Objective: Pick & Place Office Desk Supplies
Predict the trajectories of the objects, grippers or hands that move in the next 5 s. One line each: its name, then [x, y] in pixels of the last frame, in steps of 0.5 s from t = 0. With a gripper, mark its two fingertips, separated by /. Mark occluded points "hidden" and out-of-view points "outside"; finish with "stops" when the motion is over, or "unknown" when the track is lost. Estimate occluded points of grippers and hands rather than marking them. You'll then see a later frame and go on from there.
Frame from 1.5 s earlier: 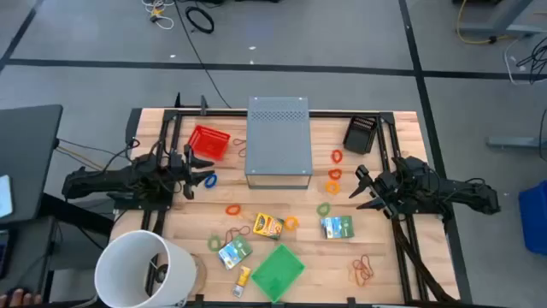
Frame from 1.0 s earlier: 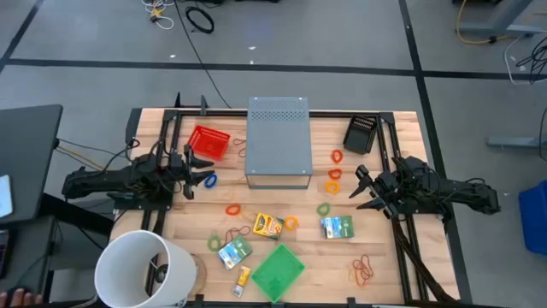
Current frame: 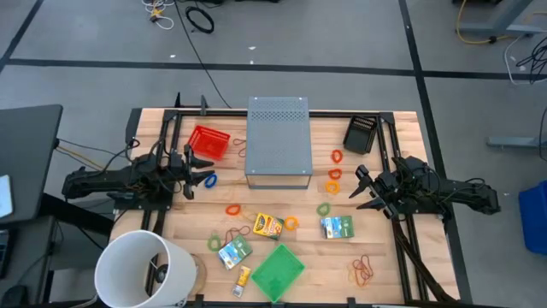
robot's left gripper: [215, 164]/[216, 171] [215, 164]/[216, 171] [215, 164]/[216, 171] [215, 164]/[215, 171] [210, 155]/[211, 162] [208, 146]/[211, 153] [208, 146]/[211, 153] [209, 147]/[211, 153] [210, 148]/[212, 154] [216, 165]/[216, 172] [216, 162]/[217, 174]
robot's right gripper: [356, 208]/[349, 197] [356, 208]/[349, 197] [356, 208]/[349, 197] [356, 208]/[348, 197] [355, 208]/[349, 197] [344, 195]/[340, 185] [341, 191]/[338, 181] [340, 182]/[338, 172] [339, 170]/[339, 162] [338, 177]/[338, 168] [333, 184]/[334, 173]

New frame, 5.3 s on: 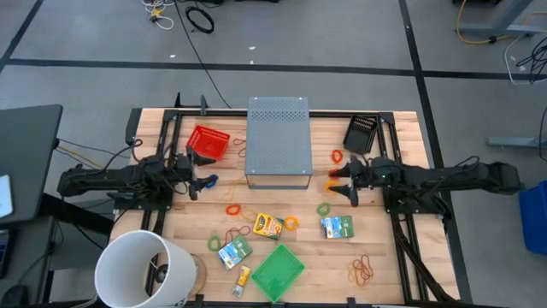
green and blue box: [337, 227] [337, 227] [337, 227] [337, 227] [336, 228] [332, 235] [329, 242] [321, 245] [296, 232] [273, 203] [259, 168]
robot's right gripper: [328, 188]/[329, 176] [326, 209]/[326, 197] [337, 228]/[336, 215] [335, 227]/[334, 214] [331, 228]/[330, 218] [331, 230]/[330, 222] [328, 236]/[328, 236] [317, 238]/[317, 238] [294, 218]/[294, 218] [277, 195]/[277, 195] [265, 155]/[265, 155]

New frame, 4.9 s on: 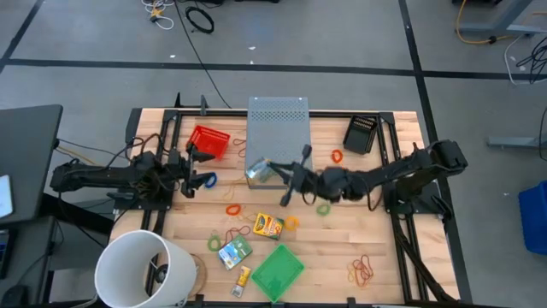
green and blue box: [260, 171] [257, 157] [255, 143] [254, 144] [253, 143] [251, 141] [251, 140] [245, 129] [243, 129] [244, 130] [240, 127]
robot's left gripper: [217, 156]/[216, 173] [228, 145]/[231, 161] [244, 137]/[251, 152] [246, 139]/[251, 155] [247, 137]/[253, 154] [248, 135]/[253, 143] [248, 136]/[251, 141] [241, 131]/[246, 135] [239, 131]/[243, 135] [240, 131]/[244, 135] [244, 133]/[248, 137]
robot's right gripper: [267, 161]/[267, 161] [260, 141]/[260, 141] [262, 135]/[262, 135] [261, 136]/[261, 136] [261, 137]/[261, 137] [261, 138]/[261, 138] [259, 141]/[260, 139] [257, 155]/[263, 140] [269, 187]/[270, 172] [313, 216]/[309, 203] [331, 213]/[327, 201]

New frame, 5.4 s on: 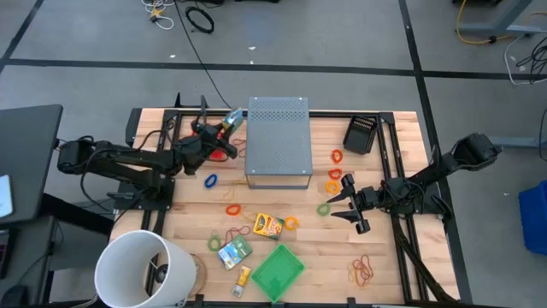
green and blue box: [232, 121] [226, 129] [213, 125] [203, 126] [200, 128] [197, 131] [194, 134] stops
robot's left gripper: [228, 121]/[233, 124] [222, 130]/[226, 133] [209, 126]/[213, 129] [200, 131]/[205, 132] [196, 133]/[201, 135] [194, 135]/[198, 136] [186, 134]/[200, 136] [189, 129]/[203, 132] [212, 127]/[222, 136] [232, 161]/[231, 174] [233, 192]/[229, 202]

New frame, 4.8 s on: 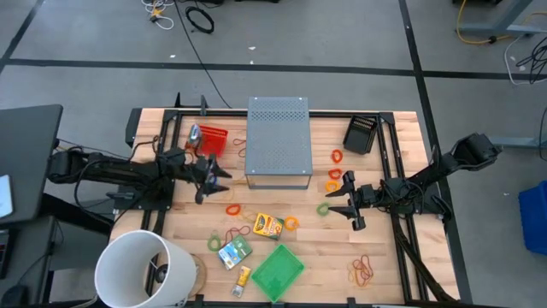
green and blue box: [234, 252] [234, 252] [234, 252] [234, 252] [234, 252] [234, 252] [234, 252] [234, 252] [234, 252] [234, 252] [235, 235]
red rubber band: [237, 234] [237, 234] [237, 234] [237, 234] [237, 234] [237, 234] [237, 234] [237, 234] [237, 234] [237, 234] [240, 223]
robot's left gripper: [233, 179]/[230, 190] [229, 209]/[224, 217] [228, 230]/[223, 238] [234, 242]/[231, 251] [233, 238]/[232, 247] [231, 237]/[230, 246] [231, 239]/[226, 250] [233, 237]/[226, 248] [235, 238]/[228, 250] [236, 239]/[230, 251] [233, 221]/[228, 232]

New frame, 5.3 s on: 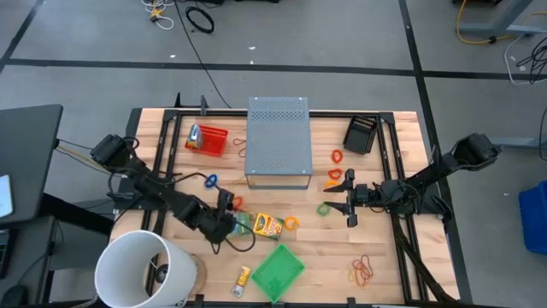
green and blue box: [236, 223] [232, 218] [231, 218] [234, 218] [238, 216] [242, 213] [246, 211] [253, 209] stops
robot's left gripper: [234, 206]/[230, 216] [228, 210]/[221, 219] [225, 211]/[215, 216] [228, 215]/[222, 219] [228, 216]/[228, 216] [232, 218]/[232, 218] [234, 213]/[234, 213] [240, 210]/[240, 210] [245, 208]/[245, 208] [242, 208]/[242, 208] [247, 208]/[247, 208]
robot's right gripper: [324, 202]/[323, 191] [324, 203]/[323, 191] [324, 203]/[323, 191] [324, 203]/[323, 191] [324, 203]/[323, 191] [324, 203]/[323, 191] [311, 210]/[311, 199] [303, 219]/[302, 205] [279, 225]/[278, 208] [273, 217]/[273, 200] [271, 217]/[271, 200]

